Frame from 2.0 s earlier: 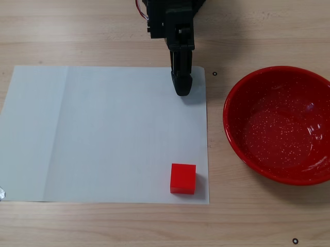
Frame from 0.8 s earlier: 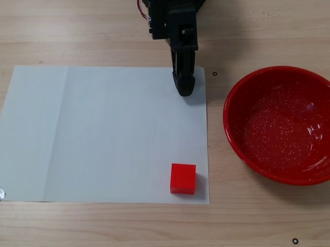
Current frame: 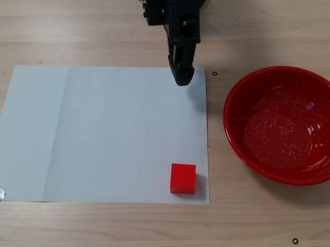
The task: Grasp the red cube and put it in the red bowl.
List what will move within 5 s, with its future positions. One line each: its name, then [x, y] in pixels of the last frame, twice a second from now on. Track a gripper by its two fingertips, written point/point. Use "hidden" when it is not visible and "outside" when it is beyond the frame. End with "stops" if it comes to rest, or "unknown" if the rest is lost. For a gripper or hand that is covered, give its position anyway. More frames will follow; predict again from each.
red cube: [183, 179] [183, 179] [183, 179] [183, 179] [183, 179] [183, 179] [183, 179] [183, 179] [184, 181] [181, 186] [183, 184]
black robot gripper: [181, 80]/[183, 84] [184, 86]/[187, 91] [184, 113]/[187, 118] [185, 139]/[187, 146] [185, 161]/[187, 172] [185, 164]/[188, 192] [184, 167]/[188, 212] [184, 170]/[188, 228] [184, 170]/[188, 228] [180, 173]/[180, 204] [182, 171]/[183, 201]

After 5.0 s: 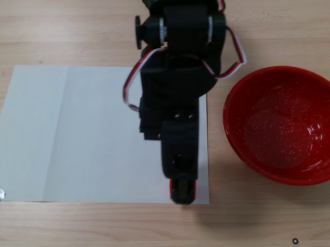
red cube: [183, 184] [212, 153] [251, 121] [290, 103] [271, 130] [264, 136] stops
black robot gripper: [182, 171]/[183, 201] [209, 142]/[216, 172] [246, 104]/[266, 134] [282, 87]/[306, 115] [279, 90]/[312, 119] [280, 98]/[294, 110] [253, 97]/[260, 104] [219, 94]/[224, 101] [197, 92]/[200, 98] [190, 97]/[192, 102] [187, 95]/[189, 100]

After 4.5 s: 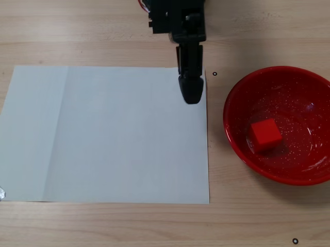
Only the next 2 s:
black robot gripper: [190, 97]/[192, 102] [187, 95]/[189, 100] [185, 94]/[186, 98] [182, 92]/[183, 96] [182, 91]/[182, 94]

